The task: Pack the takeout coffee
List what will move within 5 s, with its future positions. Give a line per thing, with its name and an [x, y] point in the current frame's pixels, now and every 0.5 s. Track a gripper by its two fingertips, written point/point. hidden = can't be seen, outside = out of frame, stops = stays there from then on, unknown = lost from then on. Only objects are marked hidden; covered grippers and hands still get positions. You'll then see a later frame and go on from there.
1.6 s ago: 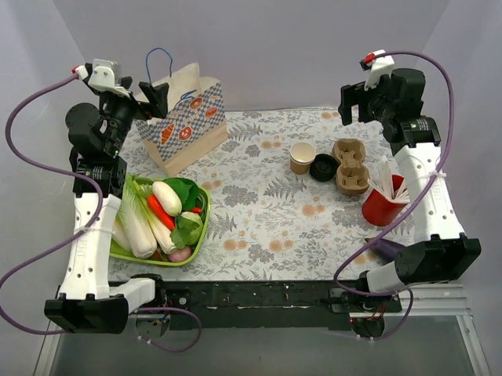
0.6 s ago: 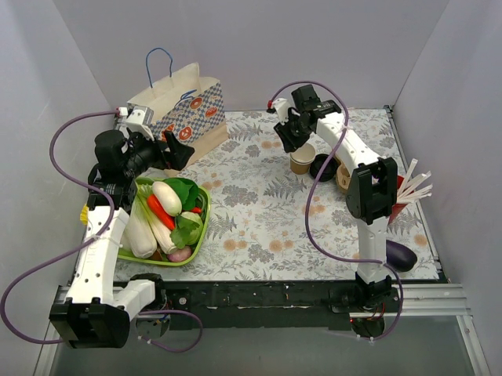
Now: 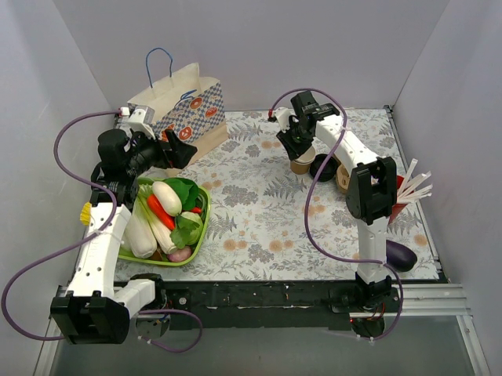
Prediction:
robot's left gripper: [173, 144]/[196, 147] [173, 144]/[197, 147] [178, 150]/[200, 152] [178, 151]/[200, 154] [178, 152]/[200, 154] [175, 151]/[197, 153] [175, 153]/[197, 154] [175, 153]/[197, 154] [180, 155]/[200, 155] [211, 153]/[228, 151] [249, 171]/[265, 166]

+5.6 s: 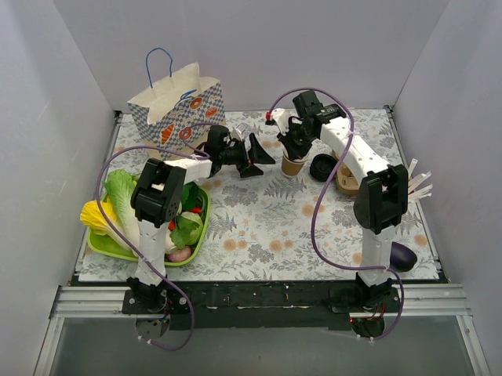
robot's left gripper: [264, 173]/[275, 162] [270, 172]/[279, 159] [272, 174]/[281, 160] [273, 173]/[282, 159] [274, 174]/[283, 159] [275, 176]/[284, 162] [272, 176]/[282, 162] [267, 161]/[278, 164] [277, 151]/[284, 156] [282, 158]/[284, 159] [280, 167]/[280, 167]
robot's right gripper: [291, 158]/[291, 158] [290, 158]/[290, 158] [288, 160]/[288, 160] [286, 160]/[286, 160] [286, 160]/[286, 160] [284, 153]/[284, 153] [288, 152]/[288, 151] [294, 146]/[302, 137] [308, 150]/[317, 142] [309, 154]/[317, 147] [308, 156]/[315, 149]

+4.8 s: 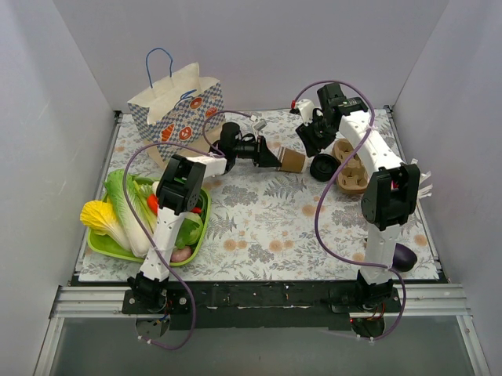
brown paper cup: [290, 160] [283, 155] [258, 147] [236, 173] [242, 171] stops
brown paper cup: [293, 161] [287, 156] [262, 148] [237, 176] stops
robot's left gripper: [282, 164]/[282, 165] [278, 160]/[278, 160] [256, 151]/[257, 152] [239, 174]/[240, 175] [238, 171]/[244, 176] [243, 169]/[247, 174] [248, 172]/[251, 175] stops
robot's right gripper: [309, 155]/[317, 148] [300, 158]/[309, 150] [270, 156]/[282, 155] [263, 153]/[274, 156] [265, 162]/[277, 165] [260, 165]/[272, 167] [256, 167]/[268, 170] [256, 170]/[267, 173] [254, 172]/[265, 175] [252, 172]/[262, 176] [251, 173]/[262, 178]

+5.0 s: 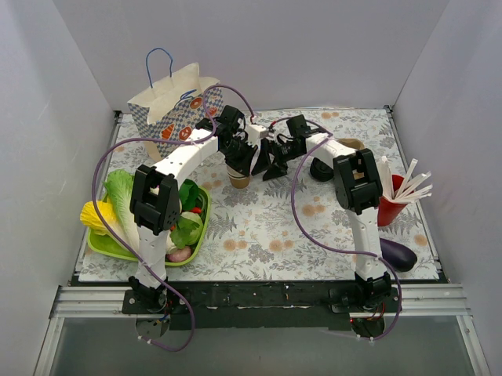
brown paper cup: [239, 171] [239, 172] [239, 172] [239, 172] [237, 167] [233, 163] [228, 160] [231, 186] [233, 207] stops
brown paper cup: [239, 175] [241, 177] [241, 178] [242, 178] [239, 175] [238, 173] [238, 172] [237, 170] [237, 170] [237, 170] [252, 160]
robot's left gripper: [249, 175]/[250, 176] [249, 173]/[250, 174] [249, 172]/[250, 173] [249, 172]/[250, 173] [248, 169]/[249, 170] [243, 156]/[244, 157] [233, 159]/[234, 160] [234, 203]/[234, 205] [234, 210]/[235, 219] [218, 177]/[228, 193] [208, 171]/[220, 184]
robot's right gripper: [251, 174]/[262, 179] [250, 177]/[262, 181] [250, 170]/[257, 176] [249, 173]/[257, 178] [249, 175]/[261, 180] [248, 174]/[260, 177] [250, 167]/[261, 168] [270, 151]/[283, 148] [258, 149]/[272, 140] [240, 166]/[250, 158] [260, 152]/[260, 152]

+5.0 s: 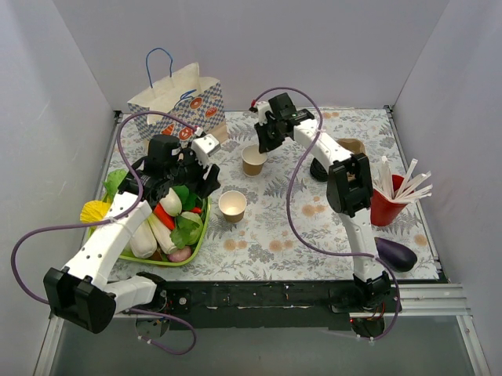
brown paper cup: [232, 206] [232, 206] [232, 206] [232, 206] [232, 206] [232, 206] [232, 206] [232, 206] [232, 206] [237, 205] [251, 200]
brown paper cup: [253, 160] [285, 134] [283, 139] stops
black coffee lid: [323, 166] [323, 166] [323, 166] [323, 166] [323, 166] [323, 166] [323, 166] [322, 165] [310, 150] [303, 153] [300, 156]
robot's left gripper: [207, 171]/[220, 184] [208, 172]/[221, 185] [209, 171]/[223, 185] [210, 170]/[227, 186] [209, 177]/[226, 190] [204, 176]/[222, 191] [202, 176]/[220, 190] [204, 179]/[220, 195] [205, 188]/[219, 204] [211, 192]/[223, 207] [230, 193]/[240, 207]
robot's right gripper: [262, 151]/[262, 150] [294, 127]/[295, 126] [287, 136]/[300, 131] [305, 148]/[317, 141] [315, 173]/[325, 165] [317, 172]/[322, 167] [317, 170]/[318, 169] [316, 169]/[318, 168] [302, 158]/[303, 157] [295, 160]/[296, 159] [294, 164]/[295, 163]

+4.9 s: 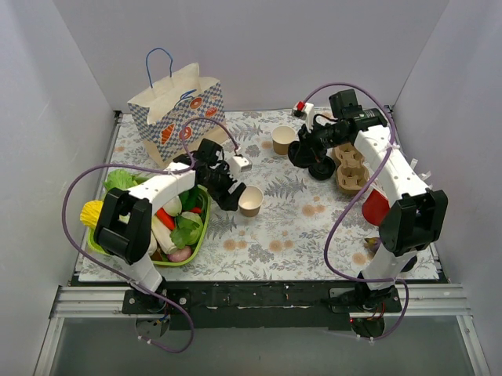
black coffee lid: [300, 154] [294, 164] [279, 174] [271, 178] [269, 181] [269, 182] [270, 183] [265, 181] [251, 176] [252, 182] [253, 185]
robot's left gripper: [227, 195]/[237, 209] [231, 187]/[241, 203] [241, 152]/[244, 180] [261, 166]/[255, 192] [265, 171]/[258, 192] [264, 177]/[260, 188] [265, 180]/[262, 187] [259, 179]/[258, 185] [239, 171]/[242, 173] [245, 180]/[246, 179] [245, 181]/[247, 180]
robot's right gripper: [294, 163]/[294, 161] [290, 172]/[290, 171] [271, 182]/[271, 181] [267, 183]/[268, 182] [265, 185]/[265, 184] [264, 186]/[265, 185] [265, 187]/[266, 187] [274, 144]/[277, 139] [278, 154]/[286, 149] [266, 171]/[274, 166] [264, 176]/[273, 170]

